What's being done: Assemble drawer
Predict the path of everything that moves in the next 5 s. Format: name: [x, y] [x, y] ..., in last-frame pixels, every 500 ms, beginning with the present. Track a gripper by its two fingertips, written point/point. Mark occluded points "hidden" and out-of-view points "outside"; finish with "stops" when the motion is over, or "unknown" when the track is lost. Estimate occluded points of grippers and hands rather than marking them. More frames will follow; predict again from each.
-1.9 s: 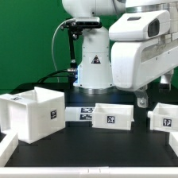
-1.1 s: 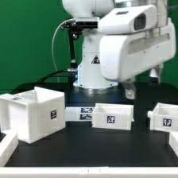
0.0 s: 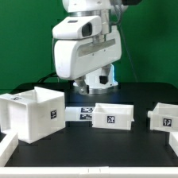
large white drawer housing: [33, 114] [33, 114] [33, 114] [33, 114] [33, 114] [33, 114] [33, 114] [33, 114] [32, 114] [28, 114] [25, 113]
gripper: [87, 92]/[103, 84] [79, 92]/[93, 83] [69, 91]/[74, 84] [66, 92]/[67, 85] [61, 91]/[55, 84] [60, 91]/[54, 85] [60, 91]/[54, 85] [59, 94]/[44, 89] [57, 100]/[39, 95] [41, 106]/[23, 103] [41, 114]/[27, 108]

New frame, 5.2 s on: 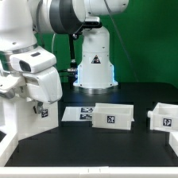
large white drawer housing: [24, 113] [23, 111] [17, 107] [12, 103] [14, 104] [18, 107] [24, 112] stops
gripper: [38, 113]/[28, 109] [33, 111]/[31, 110] [32, 111]/[31, 110] [16, 101]/[16, 100] [12, 98]/[12, 97] [26, 92]/[26, 92] [44, 93]/[44, 94] [42, 88]/[40, 92] [32, 88]/[31, 91] [27, 85]/[27, 87] [23, 85]/[23, 87]

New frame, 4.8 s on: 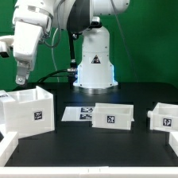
gripper: [19, 84]/[21, 86] [44, 86]/[37, 92] [47, 89]/[42, 95] [68, 94]/[64, 99] [71, 97]/[66, 95] [65, 98]/[60, 90] [54, 101]/[45, 91] [48, 103]/[41, 92] [38, 107]/[30, 96] [32, 117]/[25, 104] [30, 116]/[26, 107]

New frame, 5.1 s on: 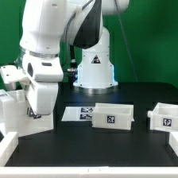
large white drawer housing: [23, 111] [22, 107] [16, 103] [17, 97] [26, 100] [51, 114] [41, 112] [49, 112] [52, 115] [50, 112] [46, 105]
gripper: [30, 116]/[26, 108] [28, 112]/[28, 111] [23, 109]/[23, 108] [18, 97]/[18, 96] [26, 98]/[27, 97] [51, 110]/[51, 110] [40, 107]/[41, 107] [46, 109]/[47, 109] [49, 110]/[50, 110] [48, 110]/[49, 110] [42, 101]/[43, 100]

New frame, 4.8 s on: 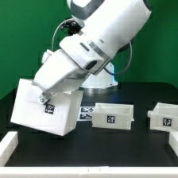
large white drawer housing: [47, 107] [45, 102] [45, 101] [32, 103] [33, 106] [34, 105] [34, 107] [43, 108] [48, 113] [52, 116] [53, 116]
gripper: [44, 105]/[45, 105] [39, 97]/[41, 97] [41, 97]/[42, 97] [28, 99]/[29, 99] [31, 103]/[32, 103] [33, 102]/[34, 102] [34, 103]/[35, 104] [46, 105]/[47, 105] [55, 106]/[55, 106] [52, 105]/[55, 107] [51, 105]/[55, 107]

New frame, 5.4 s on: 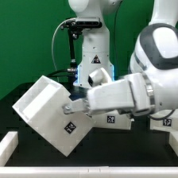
large white drawer housing: [55, 115] [47, 117] [52, 117] [59, 119] [63, 124] [68, 124] [76, 125] [76, 127] [76, 128] [79, 129] [82, 130]
gripper: [62, 109]/[64, 111] [68, 112]/[70, 114] [71, 117]/[71, 118] [79, 123]/[78, 124] [76, 122]/[76, 123] [80, 112]/[80, 116] [83, 114]/[83, 118] [87, 114]/[85, 118] [86, 114]/[85, 119] [88, 118]/[87, 122] [106, 120]/[102, 124]

